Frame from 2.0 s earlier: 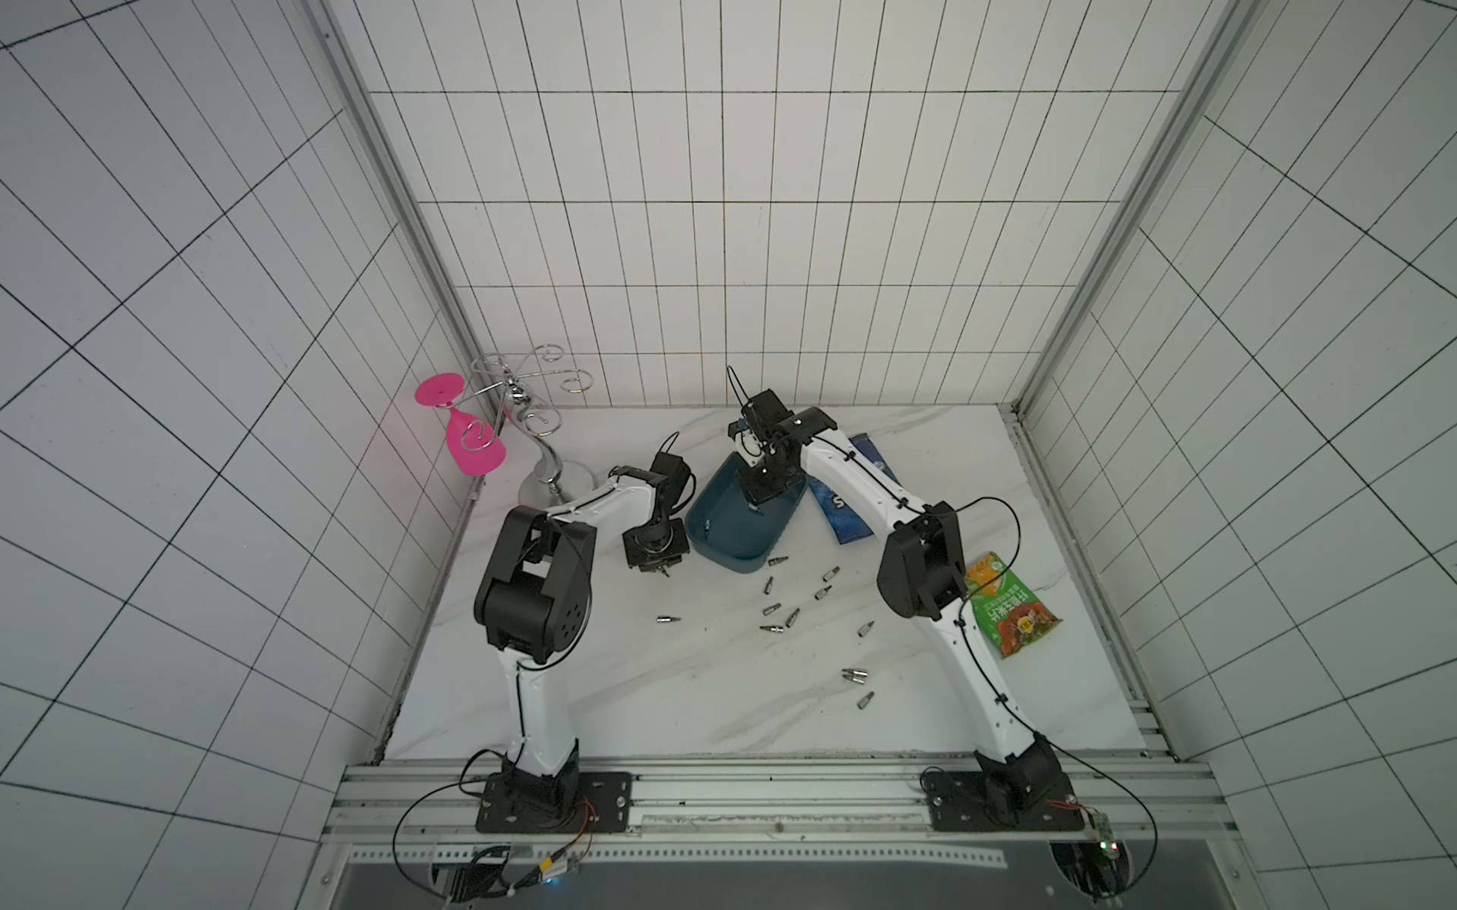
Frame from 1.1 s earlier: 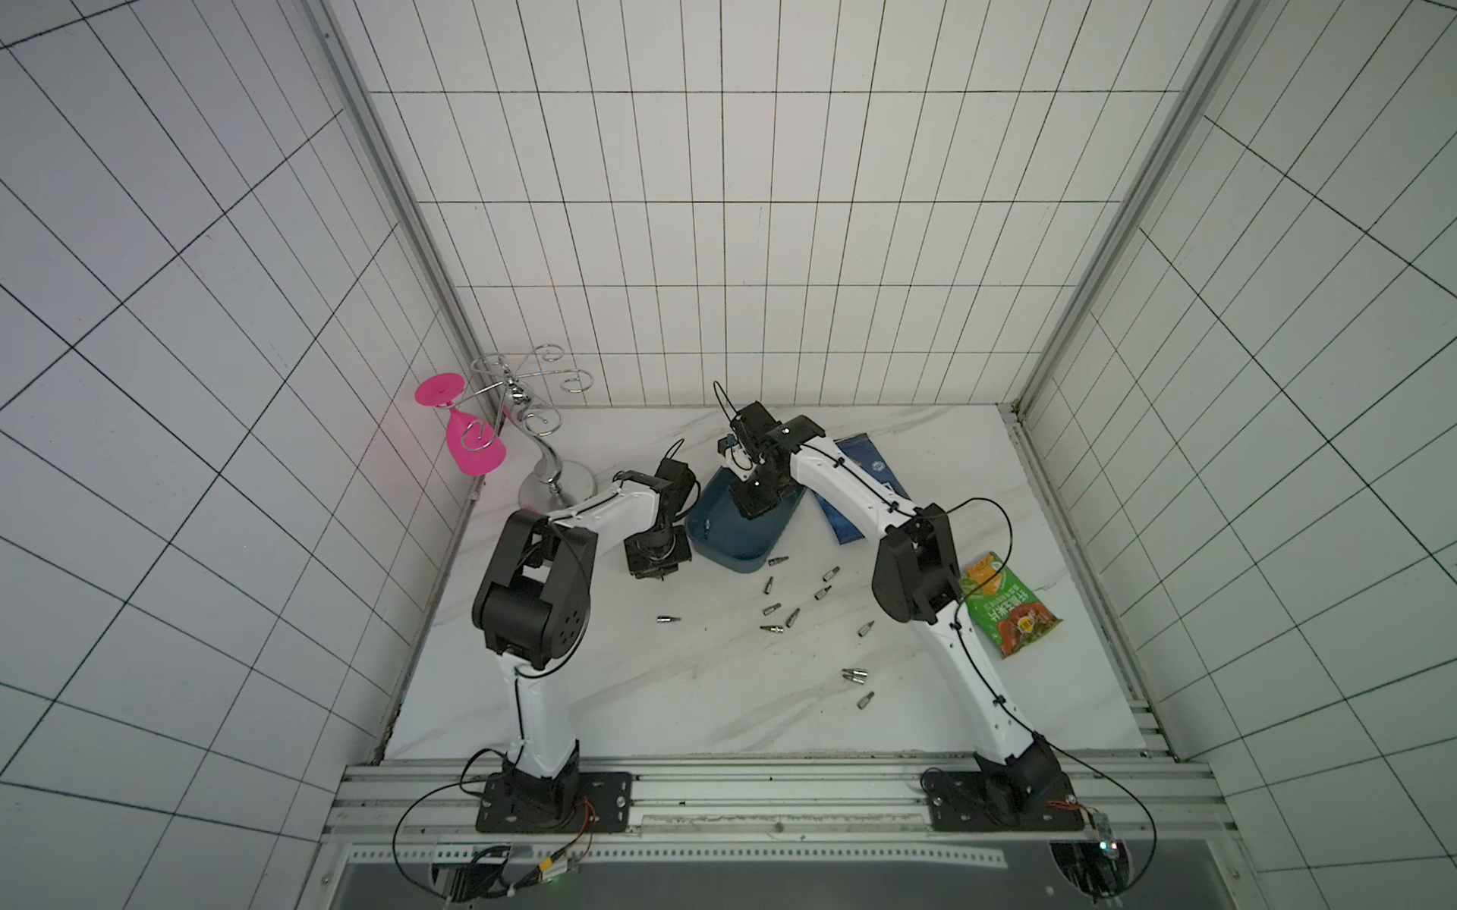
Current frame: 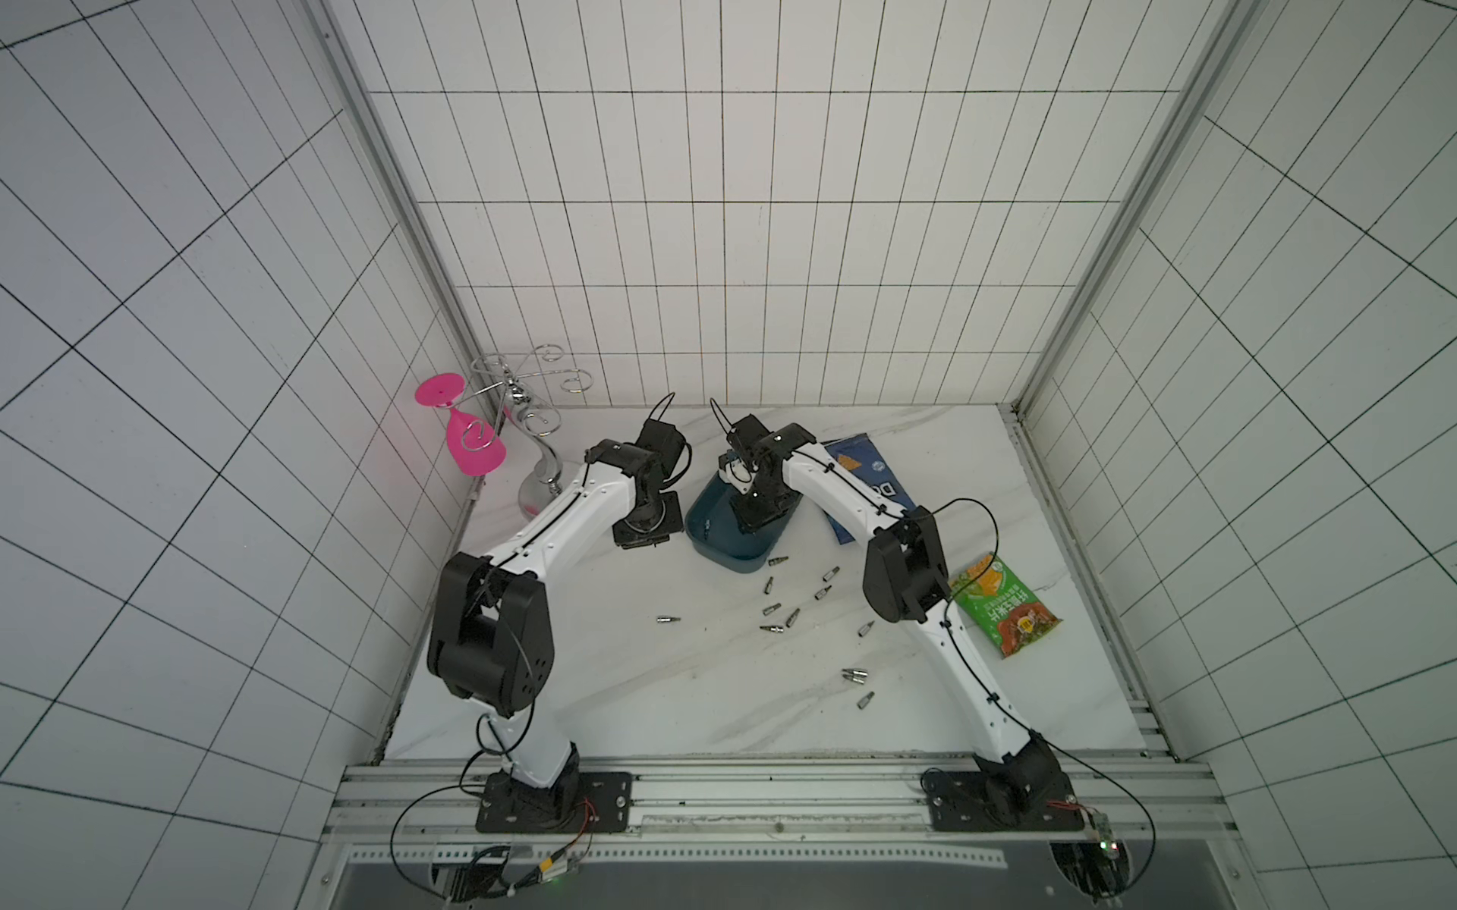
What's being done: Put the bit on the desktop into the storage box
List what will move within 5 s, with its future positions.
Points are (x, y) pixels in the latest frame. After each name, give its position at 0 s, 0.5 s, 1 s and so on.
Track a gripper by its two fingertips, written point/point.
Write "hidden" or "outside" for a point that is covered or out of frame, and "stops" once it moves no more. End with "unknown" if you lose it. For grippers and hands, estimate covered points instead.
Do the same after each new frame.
small silver bit: hidden (933, 628) (933, 628) (933, 628) (933, 628) (933, 628) (933, 628) (931, 617) (927, 598) (924, 579) hidden
robot's left gripper: (653, 541)/(658, 540) (698, 511)/(703, 510) (727, 511)/(732, 510) (735, 517)/(738, 517) (734, 523)/(738, 523) (735, 524)/(740, 524) (732, 525)/(747, 524) (728, 521)/(747, 520) (718, 494)/(740, 494) (675, 535)/(700, 533) (648, 581)/(679, 576)
robot's right gripper: (742, 530)/(757, 522) (793, 458)/(814, 453) (870, 514)/(903, 513) (911, 574)/(951, 578) (919, 604)/(959, 613) (918, 622)/(955, 634) (922, 625)/(954, 637) (923, 627)/(945, 636) (929, 629)/(938, 633) (928, 624)/(934, 626) (868, 497)/(873, 498)

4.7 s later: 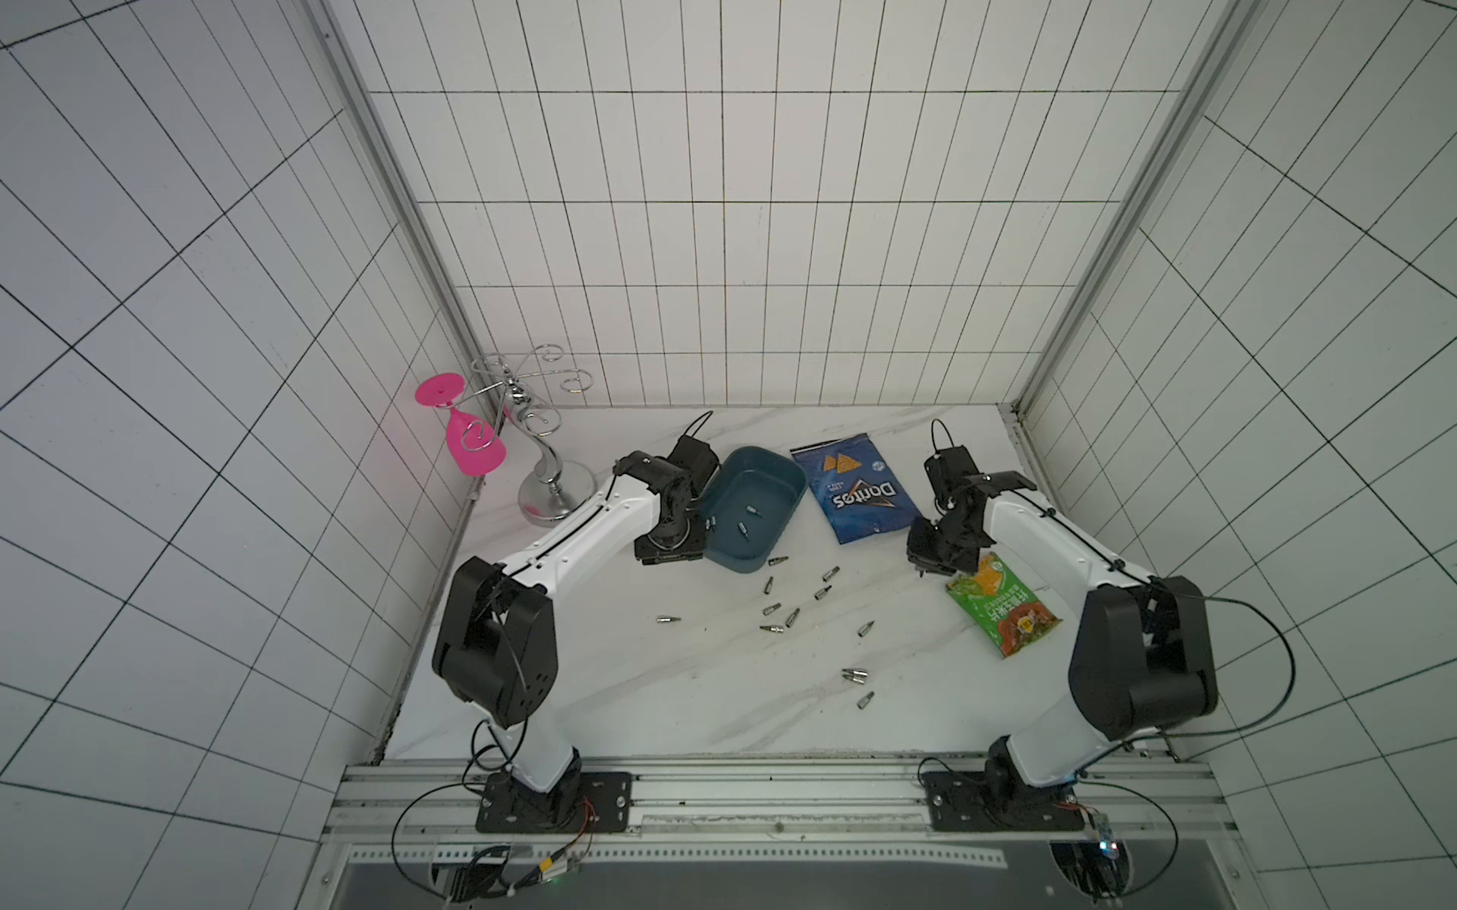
small silver bit: (922, 571) hidden hidden hidden hidden hidden hidden hidden hidden (760, 496) (760, 496)
robot's left gripper: (662, 559)/(689, 555) (638, 598)/(670, 589) (635, 612)/(671, 598) (642, 621)/(679, 602) (643, 632)/(679, 611) (647, 633)/(682, 613) (650, 636)/(680, 619) (655, 634)/(675, 623) (658, 632)/(671, 625) (664, 629)/(669, 626) (672, 606)/(677, 604)
robot's right gripper: (918, 568)/(923, 570) (827, 475)/(831, 475) (781, 484)/(786, 482) (770, 490)/(774, 488) (763, 494)/(767, 492) (763, 500)/(766, 498) (762, 501)/(767, 498) (760, 506)/(770, 498) (763, 506)/(774, 498) (767, 461)/(787, 451) (832, 455)/(858, 449)

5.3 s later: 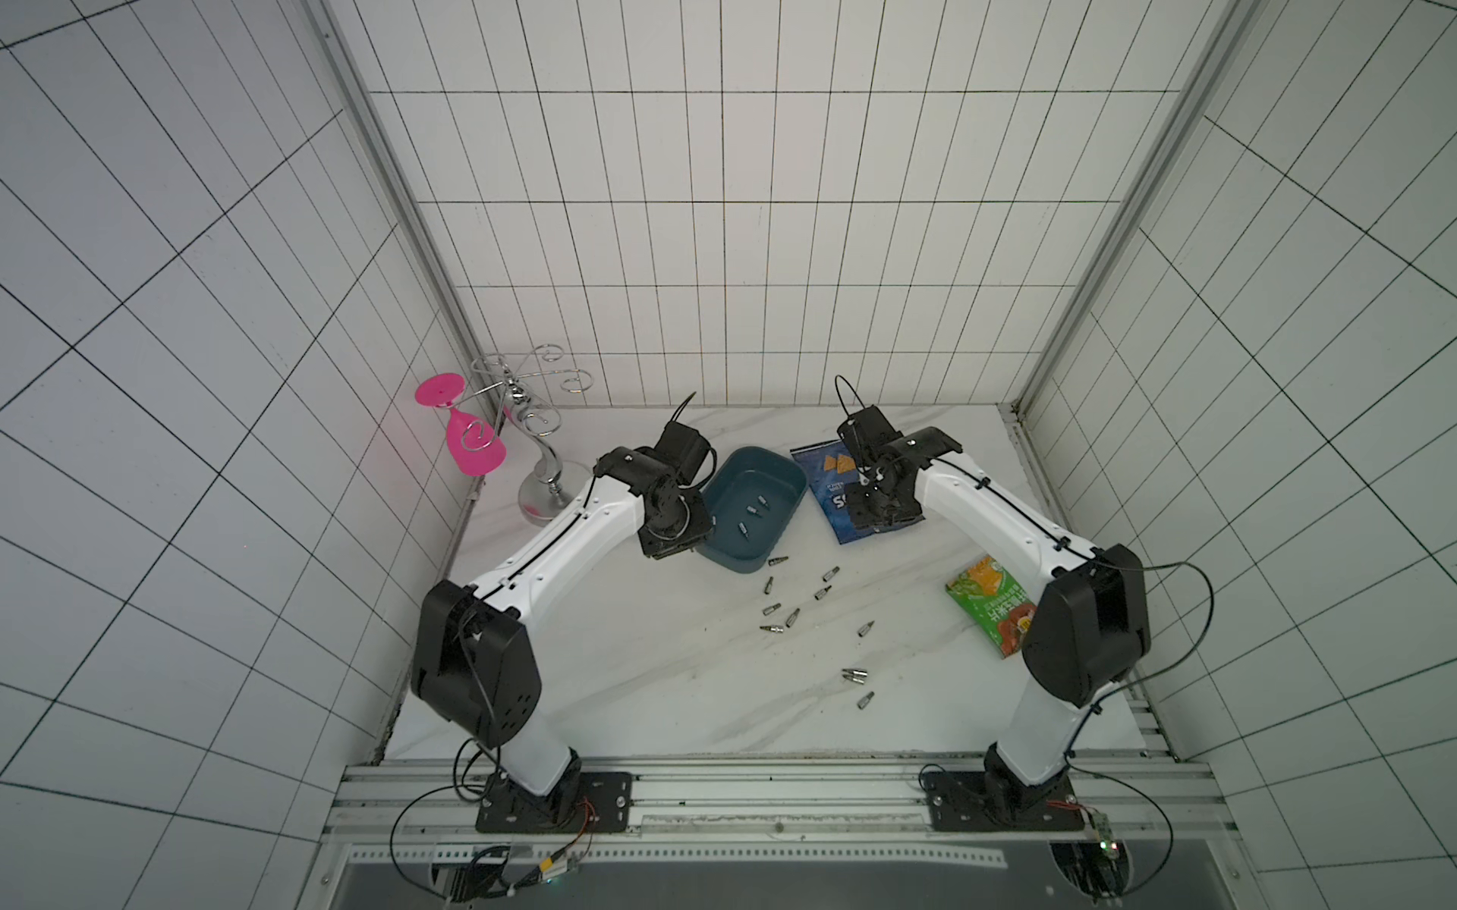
robot's left gripper: (688, 546)/(693, 544) (726, 519)/(731, 518) (733, 524)/(738, 524) (733, 532)/(738, 532) (733, 535)/(738, 535) (732, 537)/(739, 537) (726, 539)/(743, 538) (727, 516)/(746, 514) (720, 545)/(743, 543) (699, 583)/(724, 579) (689, 606)/(715, 600)
robot's right gripper: (861, 517)/(888, 513) (876, 564)/(904, 566) (881, 596)/(909, 600) (867, 603)/(894, 608) (856, 611)/(882, 616) (855, 623)/(879, 627) (853, 630)/(876, 633) (857, 634)/(870, 635) (858, 633)/(865, 634) (843, 529)/(850, 529) (785, 477)/(791, 477)

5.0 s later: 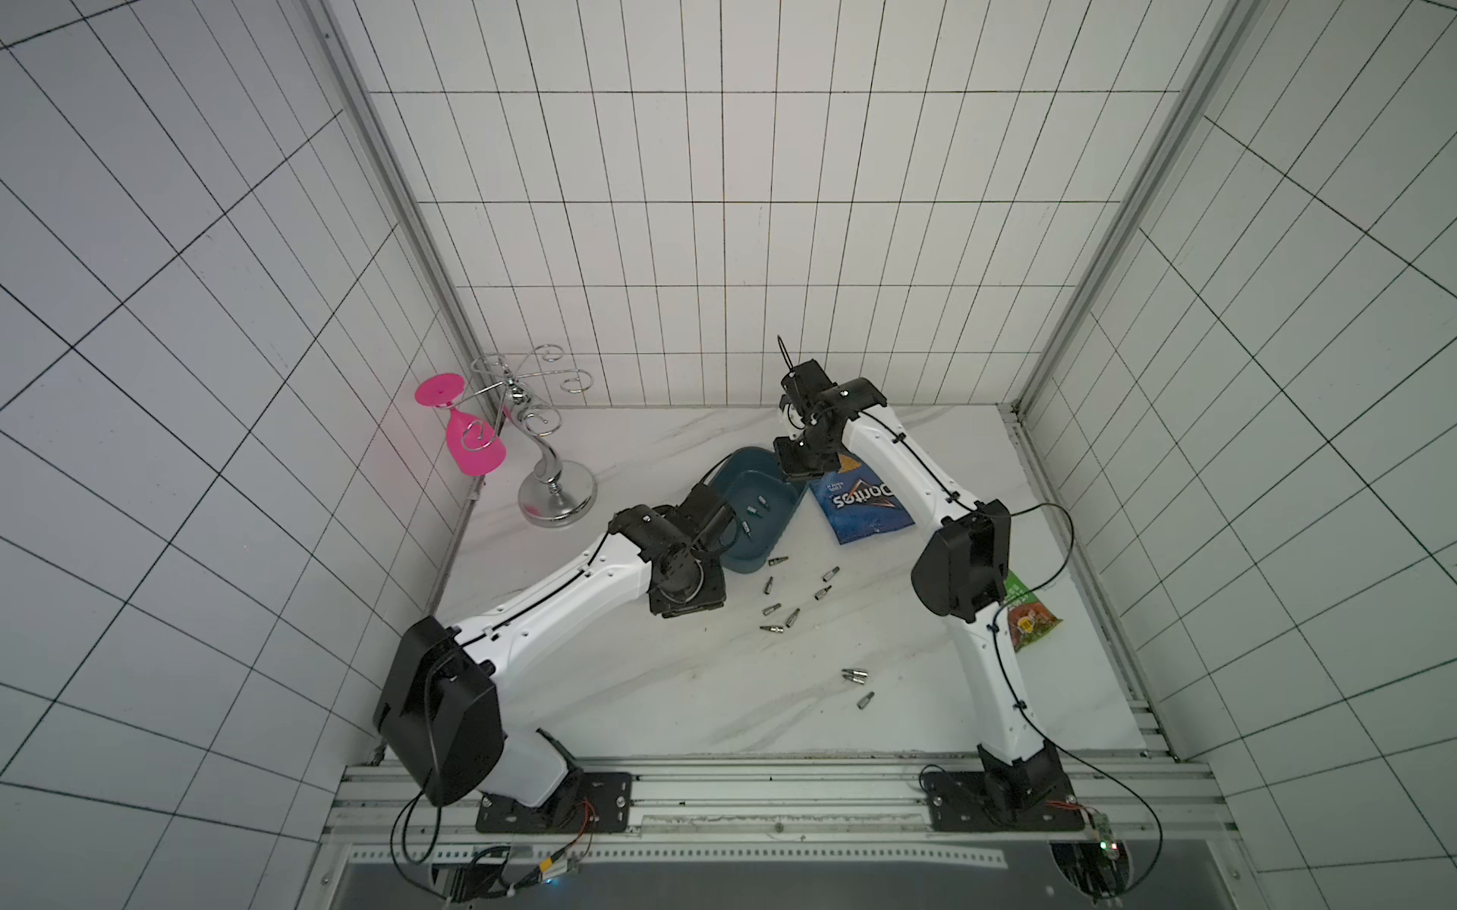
robot's left gripper: (689, 606)/(715, 600) (690, 606)/(716, 600) (691, 608)/(717, 603) (695, 610)/(721, 605) (714, 611)/(739, 607) (728, 616)/(753, 612) (753, 614)/(780, 614) stops
robot's right gripper: (785, 477)/(791, 477) (752, 490)/(757, 490) (735, 508)/(740, 508) (732, 520)/(736, 519) (728, 523)/(737, 522) (724, 514)/(743, 514) (770, 455)/(798, 456) (853, 496)/(885, 501) (881, 492)/(914, 499) (888, 497)/(921, 505) (891, 501)/(923, 510)

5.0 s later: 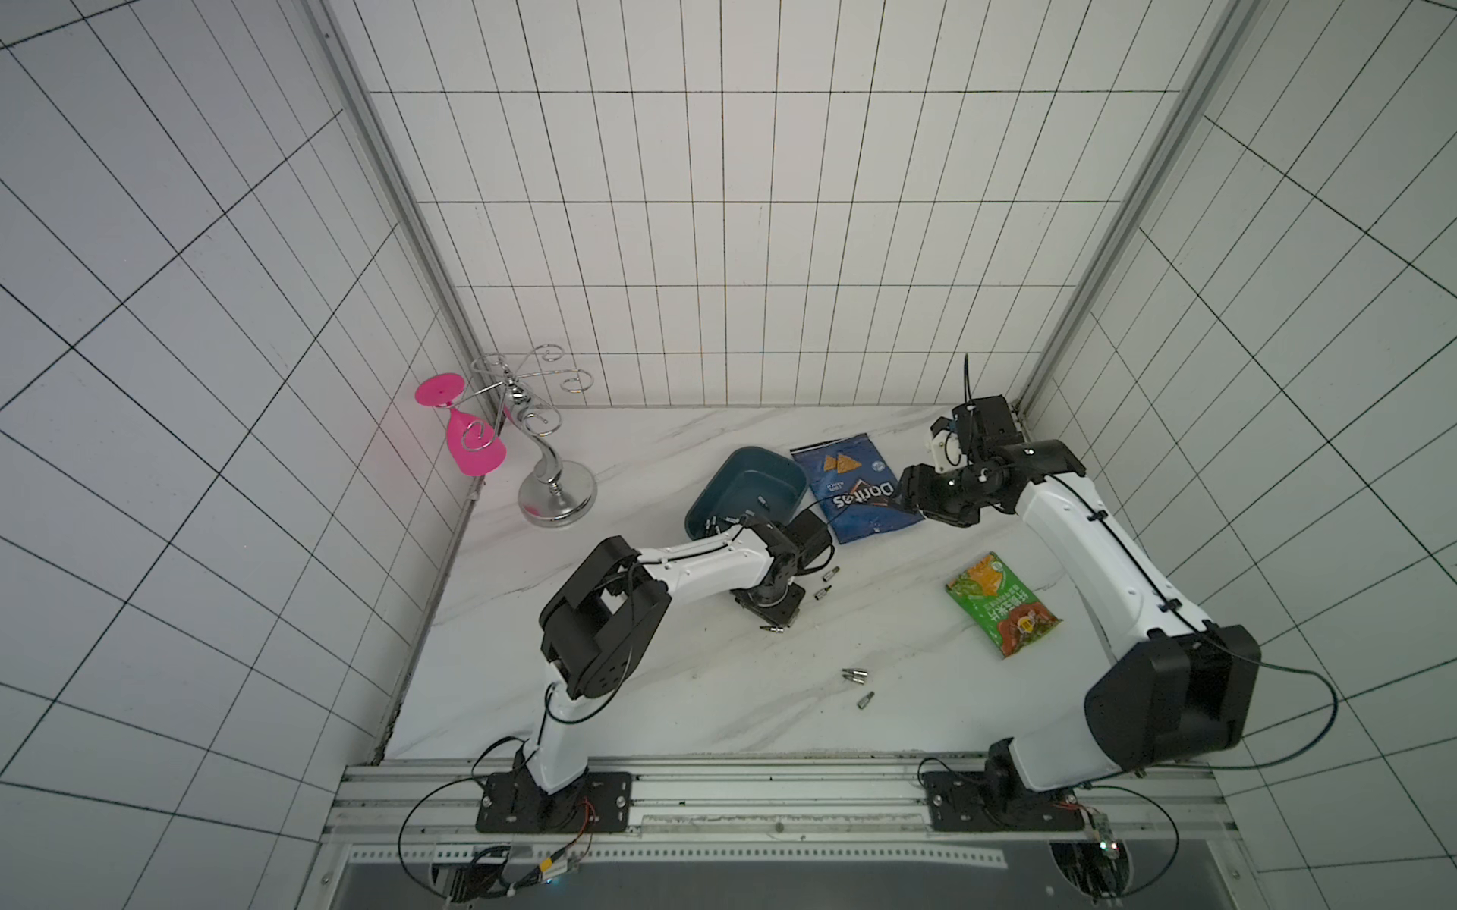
robot's left gripper: (758, 605)/(775, 616) (764, 610)/(775, 617) (770, 613)/(773, 615) (766, 578)/(770, 580) (737, 515)/(741, 516) (737, 510)/(741, 511) (742, 497)/(746, 498) (741, 508)/(744, 509) (739, 508)/(745, 510) (731, 513)/(744, 515) (720, 494)/(740, 497)
robot's right gripper: (891, 501)/(923, 510) (890, 506)/(922, 515) (881, 536)/(912, 545) (852, 551)/(882, 560) (832, 552)/(862, 559) (825, 554)/(855, 561) (828, 557)/(858, 564) (824, 561)/(854, 569) (825, 567)/(856, 574) (822, 570)/(849, 575) (826, 579)/(848, 582)

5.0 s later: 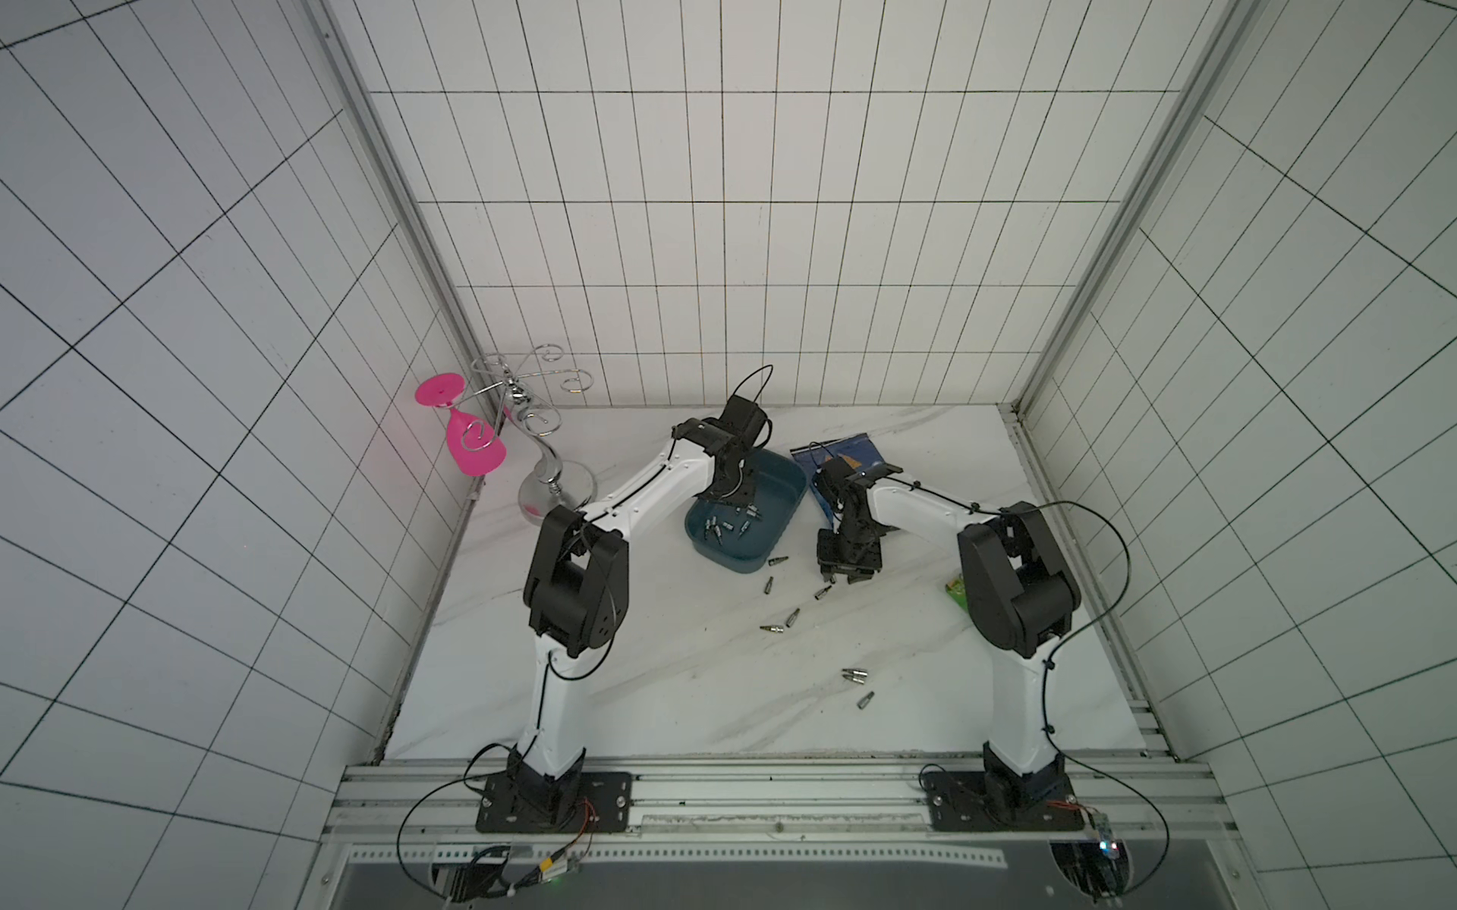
small silver bit: (829, 573) (829, 557) (829, 541) hidden hidden hidden hidden hidden hidden hidden (754, 512)
robot's left gripper: (720, 494)/(740, 497) (699, 514)/(724, 517) (698, 558)/(726, 560) (690, 580)/(720, 580) (691, 589)/(721, 588) (701, 599)/(731, 599) (708, 612)/(740, 610) (715, 613)/(748, 613) (735, 615)/(769, 615) (744, 617)/(778, 626) (762, 613)/(791, 629)
robot's right gripper: (826, 579)/(848, 582) (835, 582)/(840, 582) (839, 576)/(844, 577) (807, 480)/(813, 480) (771, 488)/(776, 487) (764, 500)/(768, 499) (762, 508)/(766, 507) (759, 507)/(770, 504) (759, 476)/(782, 471) (845, 484)/(874, 483) (892, 541)/(923, 545)

